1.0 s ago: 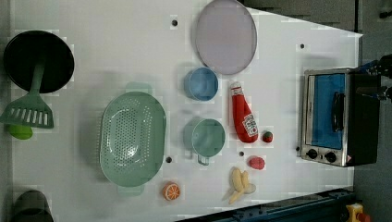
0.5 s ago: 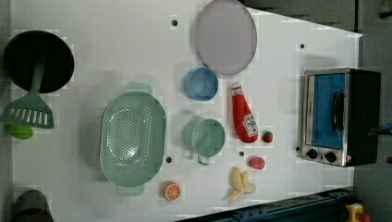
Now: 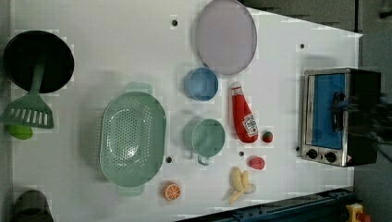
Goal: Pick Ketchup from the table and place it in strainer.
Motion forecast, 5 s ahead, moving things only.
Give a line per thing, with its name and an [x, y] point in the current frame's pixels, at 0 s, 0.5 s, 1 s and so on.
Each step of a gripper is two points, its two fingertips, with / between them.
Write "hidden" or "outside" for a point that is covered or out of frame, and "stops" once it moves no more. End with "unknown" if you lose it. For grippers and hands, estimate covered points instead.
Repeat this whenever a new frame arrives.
red ketchup bottle: [243, 115] [243, 115] [243, 115] [243, 115] [243, 115] [253, 111] [294, 99] [272, 99] [174, 137] [145, 139] [141, 143]
black two-finger gripper: [331, 108]/[352, 134] [270, 117]/[292, 126] [250, 115]/[272, 116] [243, 114]/[263, 114] [237, 119]/[255, 117] [242, 118]/[260, 116] [281, 108]/[303, 108] [258, 108]/[283, 114] [159, 145]/[183, 148] [130, 148]/[153, 150] [131, 149]/[156, 149]

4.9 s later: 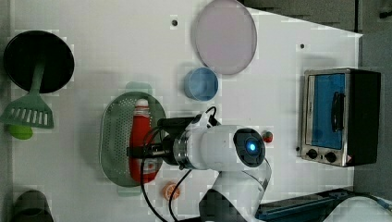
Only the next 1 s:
red ketchup bottle: [143, 144] [136, 142] [132, 141]
black two-finger gripper: [127, 152]/[151, 152] [146, 138]/[174, 140] [224, 112]/[254, 124]

